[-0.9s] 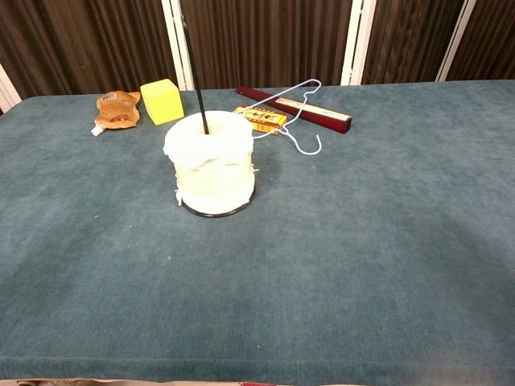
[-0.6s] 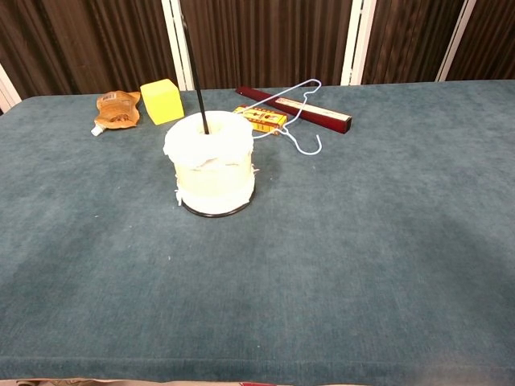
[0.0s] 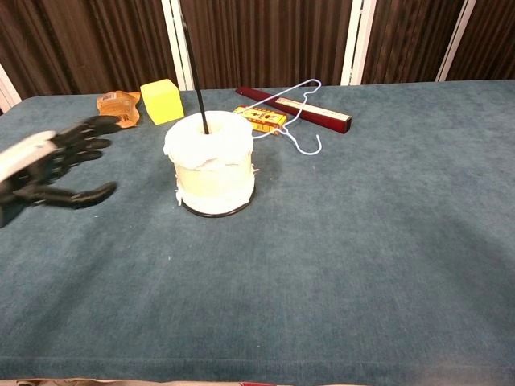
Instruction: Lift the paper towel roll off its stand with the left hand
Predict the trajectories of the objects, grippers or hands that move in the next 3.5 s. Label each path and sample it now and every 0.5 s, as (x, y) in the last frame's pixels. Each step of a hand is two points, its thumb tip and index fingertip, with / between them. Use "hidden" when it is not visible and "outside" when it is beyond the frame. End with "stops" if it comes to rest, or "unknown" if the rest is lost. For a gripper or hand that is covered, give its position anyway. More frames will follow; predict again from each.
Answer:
white paper towel roll: (211, 162) (213, 162) (221, 162) (209, 120) (205, 0) (93, 0) (103, 105) (109, 168)
black wire towel stand: (208, 138) (209, 138) (218, 138) (213, 129) (236, 123) stops
left robot hand: (115, 185)/(119, 119) (185, 167)/(176, 120) (218, 162)/(204, 115) (206, 118)/(188, 75) outside outside outside (94, 177)/(97, 118)

